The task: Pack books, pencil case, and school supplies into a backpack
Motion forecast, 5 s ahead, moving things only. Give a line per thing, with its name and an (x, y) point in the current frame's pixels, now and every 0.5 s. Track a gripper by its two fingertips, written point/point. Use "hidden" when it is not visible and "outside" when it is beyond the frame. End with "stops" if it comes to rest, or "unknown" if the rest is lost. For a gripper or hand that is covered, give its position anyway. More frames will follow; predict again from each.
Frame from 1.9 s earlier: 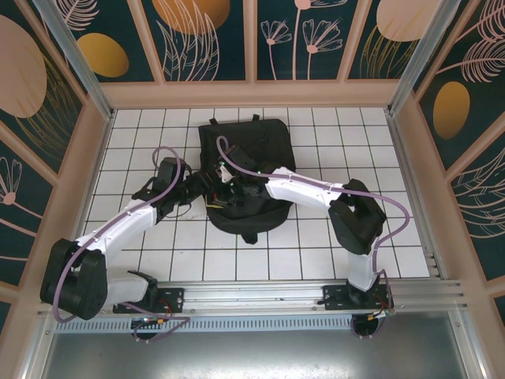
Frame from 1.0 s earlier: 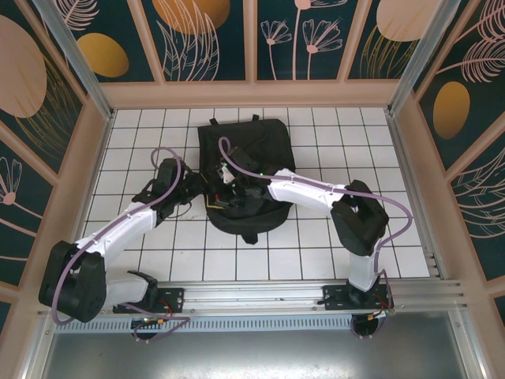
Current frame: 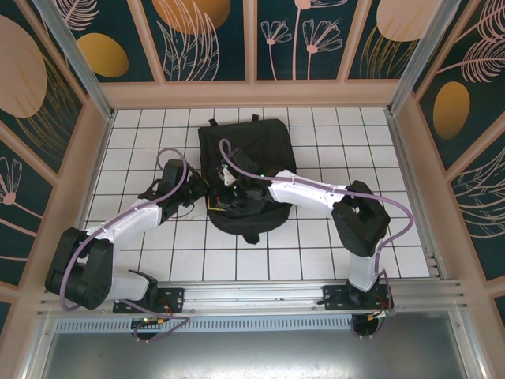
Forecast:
black backpack: (246, 175) (246, 175) (246, 175) (249, 170) (264, 179) (266, 182) stops
left gripper: (207, 183)/(209, 187) (205, 184)/(207, 188) (203, 184)/(205, 188) (207, 177)/(209, 181) (220, 155)/(222, 159) (216, 168)/(217, 174) (211, 182)/(213, 188) (210, 185)/(212, 192) (210, 192)/(212, 200) stops
right gripper: (209, 206)/(209, 200) (218, 213)/(217, 207) (236, 221)/(234, 215) (246, 217)/(243, 211) (207, 213)/(205, 208) (210, 216)/(209, 210) (214, 218)/(212, 212) (214, 219)/(212, 211) (213, 218)/(211, 211) (216, 219)/(214, 213) (221, 222)/(219, 215)

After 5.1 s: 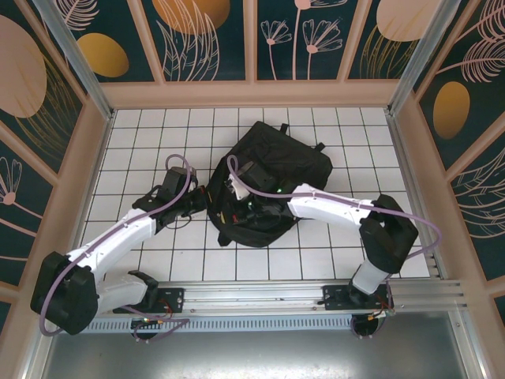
black backpack: (267, 186) (268, 183) (260, 182) (249, 178) (239, 175) (235, 174) (234, 176) (234, 177) (235, 178) (245, 182) (261, 191)
left gripper: (208, 195)/(210, 200) (210, 193)/(211, 198) (201, 194)/(203, 199) (193, 179)/(195, 186) (186, 182)/(189, 189) (184, 196)/(187, 201) (185, 197)/(187, 202) (184, 197)/(186, 202) (187, 191)/(190, 197) (195, 178)/(198, 185) (198, 171)/(201, 177)
right gripper: (223, 222)/(222, 216) (234, 220)/(231, 214) (247, 236)/(244, 230) (222, 222)/(220, 215) (199, 212)/(198, 204) (190, 210)/(190, 204) (193, 215)/(192, 208) (211, 219)/(209, 214) (233, 223)/(231, 217) (257, 224)/(255, 218) (293, 222)/(292, 217)

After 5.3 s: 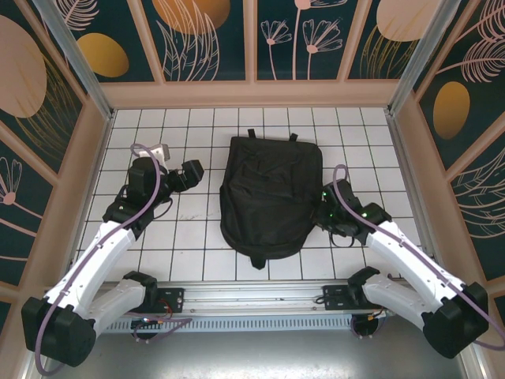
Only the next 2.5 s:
left gripper: (200, 166)/(202, 172) (175, 161)/(192, 165) (140, 167)/(172, 166) (125, 174)/(162, 170) (129, 172)/(166, 170) (129, 172)/(166, 170)
right gripper: (315, 221)/(314, 216) (322, 186)/(341, 188) (347, 175)/(381, 188) (354, 175)/(393, 189) (344, 168)/(384, 176) (343, 169)/(383, 177)

